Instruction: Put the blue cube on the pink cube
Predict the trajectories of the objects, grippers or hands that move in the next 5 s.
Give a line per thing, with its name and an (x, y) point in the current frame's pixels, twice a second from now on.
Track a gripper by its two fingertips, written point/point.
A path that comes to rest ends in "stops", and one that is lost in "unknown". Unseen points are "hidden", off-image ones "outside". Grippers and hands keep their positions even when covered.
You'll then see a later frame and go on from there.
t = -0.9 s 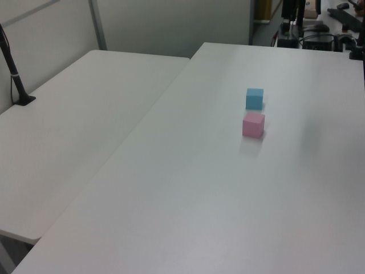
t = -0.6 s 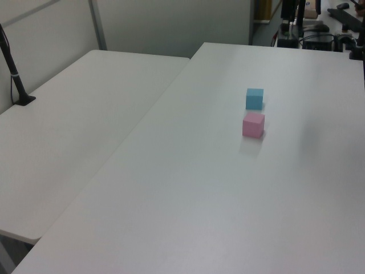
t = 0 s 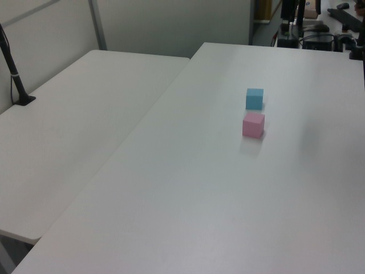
blue cube: (254, 99) (254, 99) (254, 99) (254, 99) (254, 99) (254, 99) (255, 97) (261, 81) (261, 93) (257, 101) (254, 107)
gripper: (291, 22)/(286, 31) (292, 23)/(287, 32) (289, 27)/(290, 37) (272, 58)/(267, 69) (265, 78)/(260, 89) (256, 91)/(252, 103) (256, 92)/(253, 99) (264, 74)/(261, 80) (262, 88)/(258, 95) (259, 96)/(254, 103) (256, 101)/(251, 109)

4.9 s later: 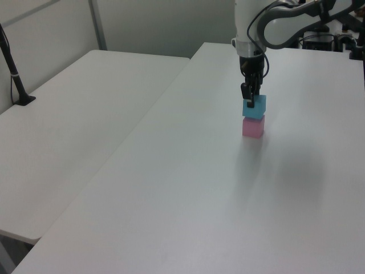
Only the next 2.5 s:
gripper: (256, 100)/(251, 107) (257, 97)/(248, 109) (283, 43)/(270, 55) (304, 18)/(293, 27) (295, 12)/(287, 20) (295, 13)/(284, 21)

